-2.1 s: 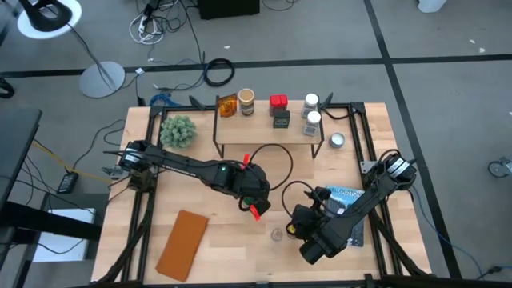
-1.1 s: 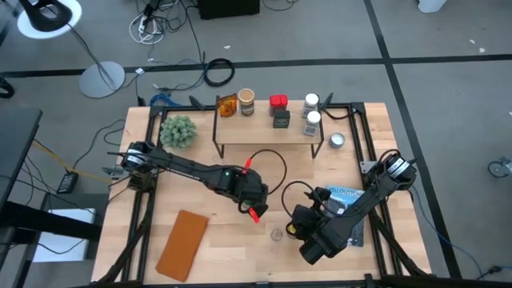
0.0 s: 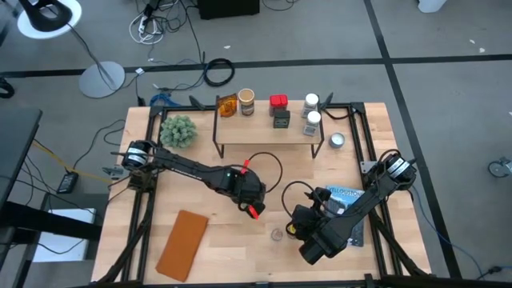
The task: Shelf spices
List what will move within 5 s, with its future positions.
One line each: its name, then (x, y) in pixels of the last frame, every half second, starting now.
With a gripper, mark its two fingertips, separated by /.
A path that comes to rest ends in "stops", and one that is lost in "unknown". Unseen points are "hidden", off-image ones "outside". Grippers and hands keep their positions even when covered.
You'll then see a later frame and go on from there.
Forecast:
robot's left gripper: (244, 193)/(254, 204) (246, 196)/(252, 203) (243, 179)/(247, 188) (241, 127)/(243, 137) (236, 115)/(237, 124) (236, 116)/(238, 127) (234, 117)/(236, 128) (237, 108)/(240, 119) (236, 109)/(240, 120) (228, 104)/(232, 116) (234, 143)/(237, 157)
robot's right gripper: (298, 210)/(306, 193) (298, 210)/(306, 193) (298, 210)/(306, 193) (298, 208)/(305, 191) (295, 201)/(303, 185) (295, 194)/(303, 178) stops

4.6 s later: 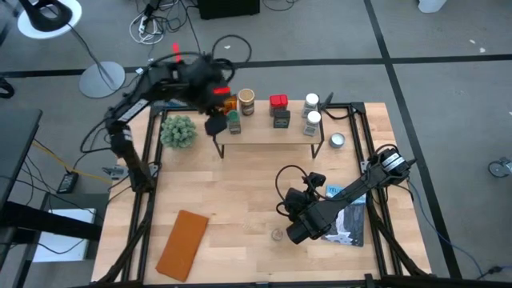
robot's left gripper: (225, 106)/(229, 119) (239, 156)/(241, 170) (242, 185)/(242, 197) (234, 186)/(234, 197) stops
robot's right gripper: (296, 193)/(303, 177) (296, 194)/(303, 177) (300, 197)/(307, 178) (305, 219)/(308, 196) (314, 216)/(318, 196) (327, 217)/(329, 198) (325, 231)/(319, 210) (311, 233)/(298, 215) (305, 240)/(290, 224) (303, 240)/(289, 226) (301, 237)/(291, 228)

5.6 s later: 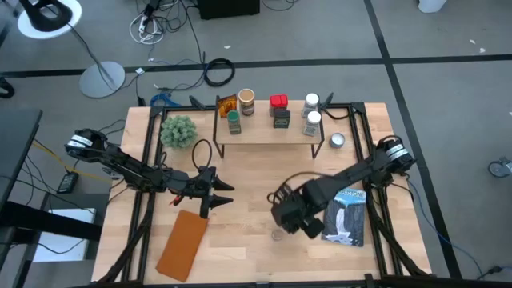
yellow-lidded spice jar: hidden (265, 150) (261, 140) (258, 134) (258, 129) stops
robot's right gripper: (297, 222)/(288, 212) (278, 174)/(272, 162) (267, 143)/(264, 131) (262, 140)/(259, 128) (260, 135)/(258, 122) (257, 134)/(255, 119) (254, 130)/(252, 115) (253, 130)/(251, 115) (260, 130)/(258, 113) (281, 157)/(282, 140) (285, 180)/(289, 164)

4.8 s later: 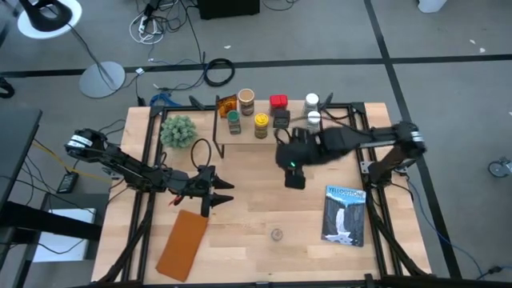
robot's left gripper: (234, 187)/(234, 198) (234, 187)/(234, 197) (234, 187)/(234, 197) (234, 187)/(234, 198) (234, 187)/(234, 198) (234, 187)/(234, 198) (234, 182)/(234, 193) (238, 188)/(239, 196) (247, 202)/(247, 208) (253, 225)/(253, 232) (256, 240)/(256, 240)
robot's right gripper: (283, 167)/(285, 150) (273, 179)/(277, 165) (264, 146)/(264, 146) (261, 134)/(261, 134) (260, 130)/(260, 130) (260, 149)/(260, 149) (282, 182)/(282, 182) (297, 203)/(297, 203) (297, 213)/(297, 213) (292, 226)/(292, 226) (291, 230)/(291, 230)

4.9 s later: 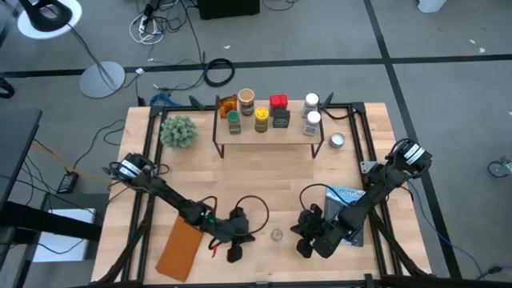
robot's left gripper: (255, 239)/(255, 240) (258, 241)/(258, 241) (264, 247)/(264, 247) (265, 247)/(265, 247) (266, 244)/(266, 244) (266, 243)/(266, 243) (268, 242)/(268, 242) (271, 235)/(271, 235) (270, 242)/(270, 242) (271, 235)/(271, 235) (269, 242)/(269, 242)
robot's right gripper: (291, 230)/(291, 230) (291, 230)/(291, 230) (291, 230)/(291, 230) (288, 228)/(288, 228) (287, 225)/(287, 225) (286, 228)/(286, 228) (284, 230)/(284, 230) (284, 240)/(284, 240) (285, 233)/(285, 233) (284, 241)/(284, 241) (287, 239)/(287, 239)

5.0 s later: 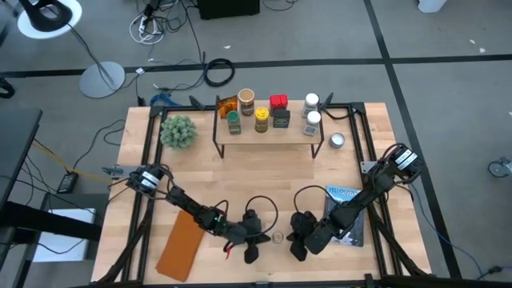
robot's left gripper: (269, 242)/(269, 242) (270, 245)/(270, 245) (272, 238)/(272, 238) (271, 238)/(271, 238) (260, 225)/(260, 225) (239, 214)/(239, 214) stops
robot's right gripper: (287, 239)/(287, 239) (285, 235)/(285, 235) (285, 239)/(285, 239) (289, 245)/(289, 245) (308, 237)/(308, 237) (300, 235)/(300, 235) (282, 226)/(282, 225) (274, 233)/(275, 223) (272, 236)/(274, 219) (273, 239)/(275, 222) (272, 247)/(272, 230)

